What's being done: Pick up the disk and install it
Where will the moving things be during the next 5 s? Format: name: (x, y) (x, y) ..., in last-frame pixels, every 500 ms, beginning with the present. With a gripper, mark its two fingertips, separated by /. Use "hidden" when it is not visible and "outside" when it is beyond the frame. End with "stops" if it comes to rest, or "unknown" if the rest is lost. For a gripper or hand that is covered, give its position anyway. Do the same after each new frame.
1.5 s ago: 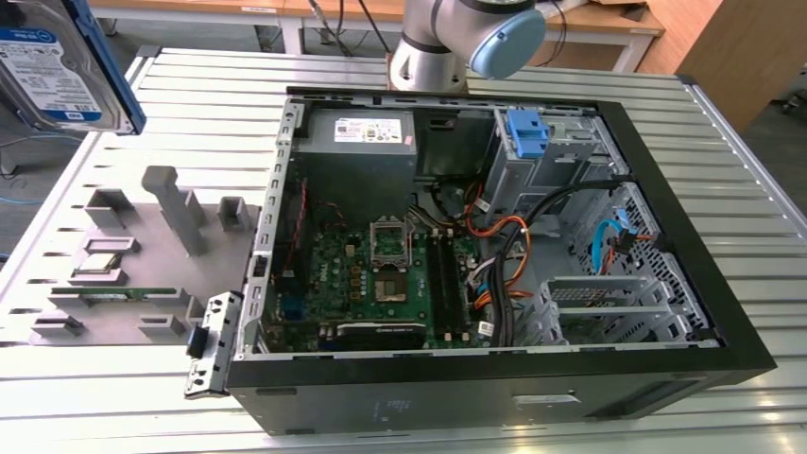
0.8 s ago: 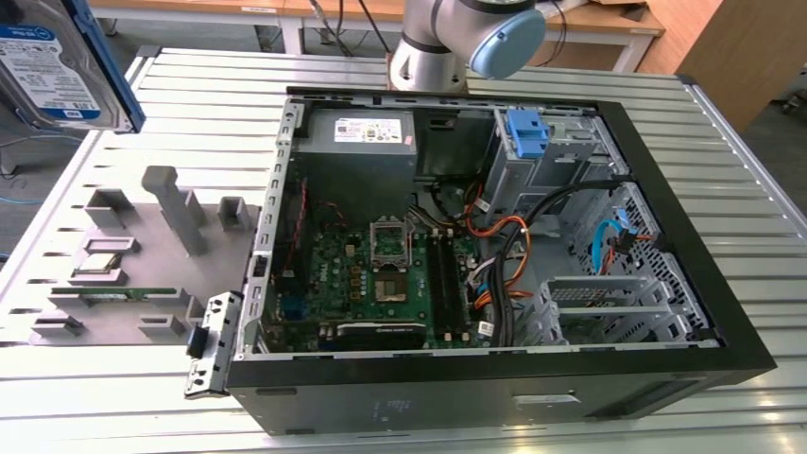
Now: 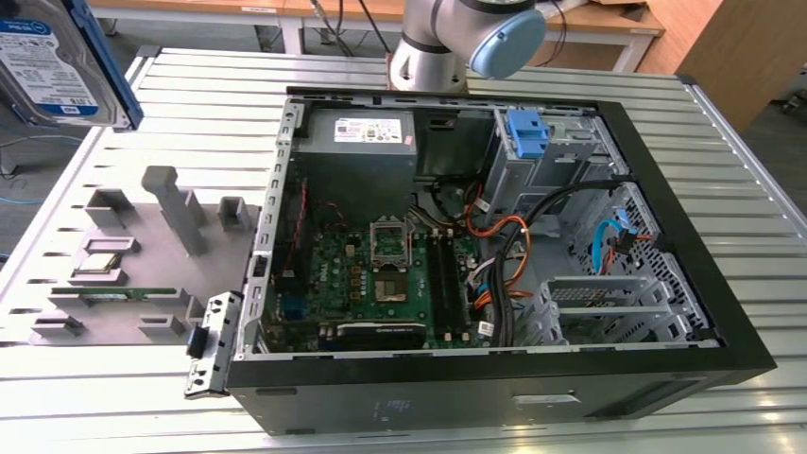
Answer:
hard disk in blue caddy: (49, 62) (48, 59) (46, 55) (44, 52) (43, 49) (41, 47) (39, 44) (38, 42) (38, 42) (38, 42) (46, 42)
gripper: (21, 14)/(5, 30) (18, 10)/(3, 26) (16, 6)/outside (13, 2)/outside outside outside stops

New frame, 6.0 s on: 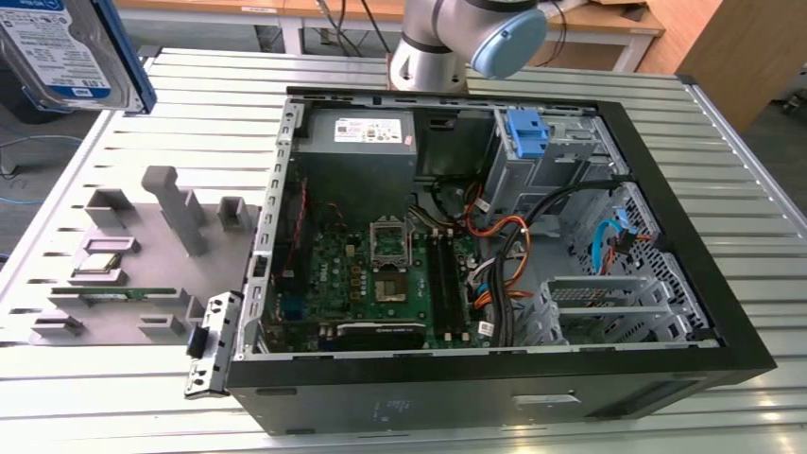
hard disk in blue caddy: (62, 43) (70, 43) (79, 43) (88, 44) (96, 44) (101, 44) (105, 45) (109, 45) (112, 45) stops
gripper: outside/(16, 5) outside/(28, 5) outside/(39, 5) outside/(49, 6) outside/(57, 6) outside/(66, 6) outside/(74, 6) outside/(76, 6) stops

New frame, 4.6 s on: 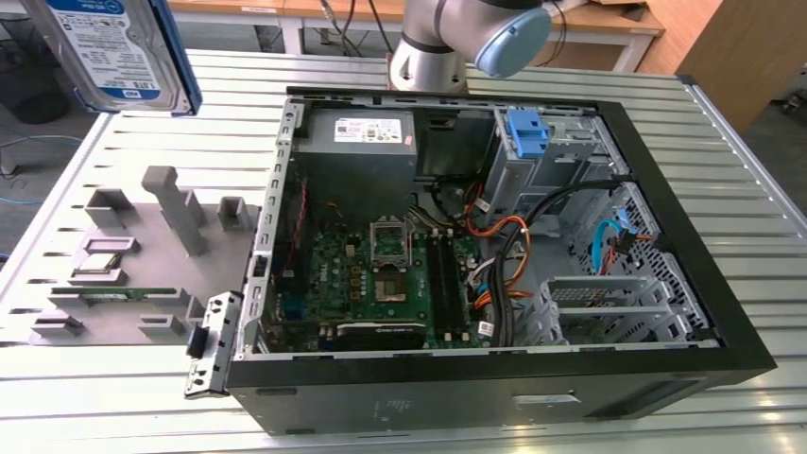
hard disk in blue caddy: (113, 45) (117, 45) (121, 45) (126, 45) (130, 46) (135, 47) (141, 47) (145, 47) (150, 47) stops
gripper: outside/(78, 6) outside/(82, 7) outside/(87, 7) outside/(92, 7) outside/(98, 7) outside/(104, 7) outside/(110, 7) outside/(116, 7) outside/(120, 8) stops

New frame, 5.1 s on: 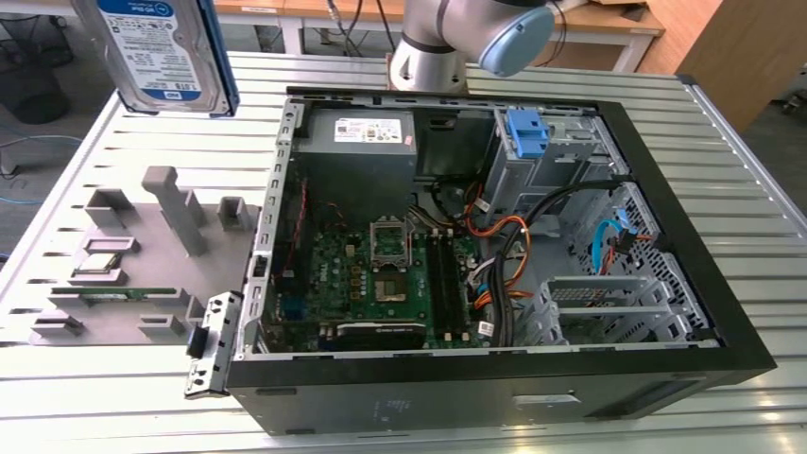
hard disk in blue caddy: (156, 47) (164, 48) (170, 48) (176, 48) (183, 48) (188, 48) (194, 49) (199, 49) (206, 49) (212, 49) (218, 49)
gripper: outside/(128, 8) outside/(136, 8) outside/(144, 8) outside/(151, 9) outside/(158, 9) outside/(164, 9) outside/(170, 9) outside/(176, 9) outside/(183, 9) outside/(189, 10) outside/(196, 10)

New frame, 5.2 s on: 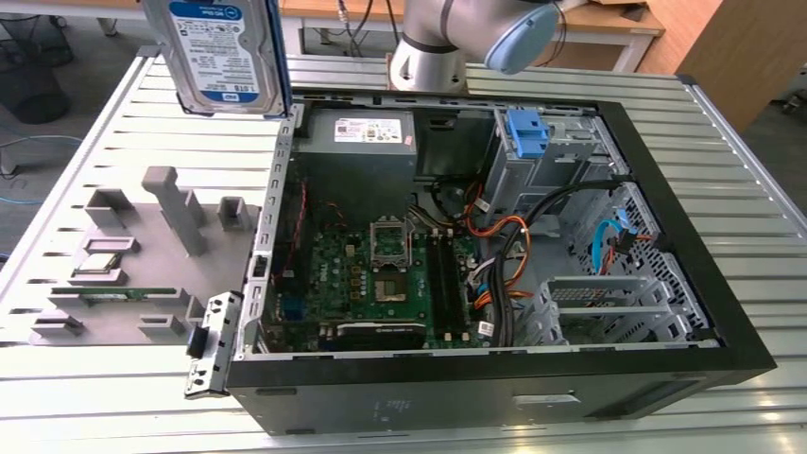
hard disk in blue caddy: (221, 49) (230, 50) (239, 50) (248, 50) (256, 50) (265, 50) (274, 51) (281, 52) (288, 52) (294, 52) (300, 52)
gripper: outside/(199, 10) outside/(208, 10) outside/(219, 10) outside/(230, 11) outside/(241, 11) outside/(250, 11) outside/(259, 12) outside/(266, 12) outside/(274, 12) outside/(281, 12) outside/(288, 12)

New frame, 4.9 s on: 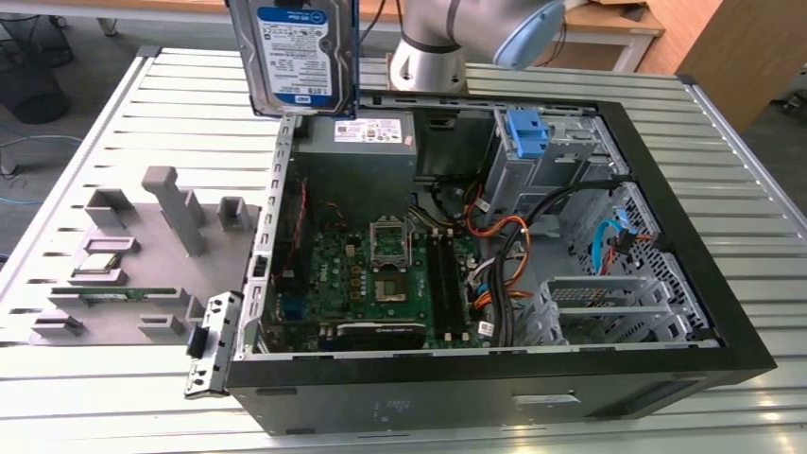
hard disk in blue caddy: (299, 52) (305, 52) (311, 53) (318, 53) (324, 53) (330, 53) (337, 54) (343, 54) (349, 55) (356, 55) (362, 55)
gripper: outside/(287, 12) outside/(293, 12) outside/(301, 13) outside/(308, 13) outside/(316, 13) outside/(322, 13) outside/(329, 14) outside/(336, 14) outside/(343, 14) outside/(350, 14) outside/(357, 14)

